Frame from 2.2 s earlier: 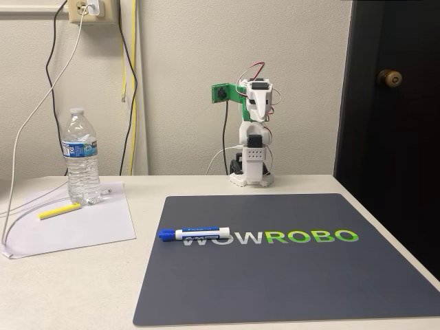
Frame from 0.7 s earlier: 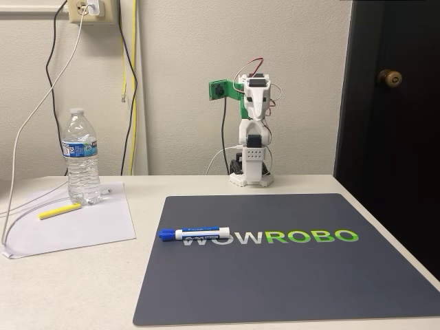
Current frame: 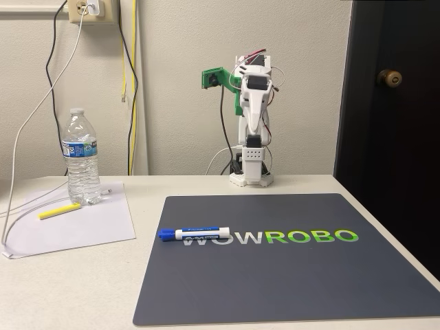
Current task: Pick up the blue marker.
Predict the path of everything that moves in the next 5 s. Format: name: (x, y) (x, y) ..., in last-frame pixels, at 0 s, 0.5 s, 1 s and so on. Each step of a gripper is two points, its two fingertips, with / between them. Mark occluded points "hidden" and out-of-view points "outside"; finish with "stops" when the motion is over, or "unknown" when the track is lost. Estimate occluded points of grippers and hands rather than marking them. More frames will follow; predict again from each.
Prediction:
blue dry-erase marker: (195, 234) (195, 234) (195, 234) (195, 234) (195, 234) (195, 234) (195, 233) (194, 229) (193, 225) (192, 228) (192, 232)
white robot gripper: (253, 133)/(253, 134) (241, 159)/(241, 157) (223, 182)/(223, 180) (215, 195)/(213, 191) (206, 208)/(203, 202) (200, 221)/(195, 214) (203, 235)/(199, 226) (203, 238)/(201, 232) (201, 237)/(200, 232) (199, 239)/(197, 232) (197, 241)/(194, 231)

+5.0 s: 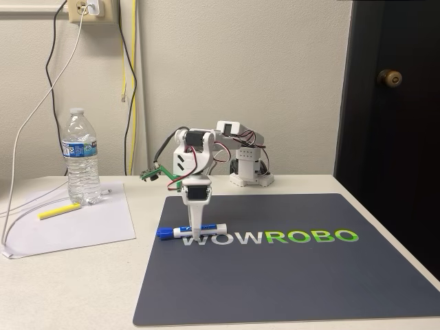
blue dry-erase marker: (192, 232) (192, 230) (191, 228) (191, 229) (213, 200) (234, 170) (254, 144) (267, 131) (278, 119) (277, 112) (276, 105)
white robot gripper: (197, 241)/(194, 231) (192, 237)/(192, 232) (192, 235)/(192, 232) (191, 235)/(191, 232) (212, 205)/(212, 202) (234, 175)/(234, 172) (254, 148)/(253, 146) (267, 132)/(266, 134) (278, 118)/(276, 124) (277, 111)/(276, 119) (275, 102)/(276, 112)

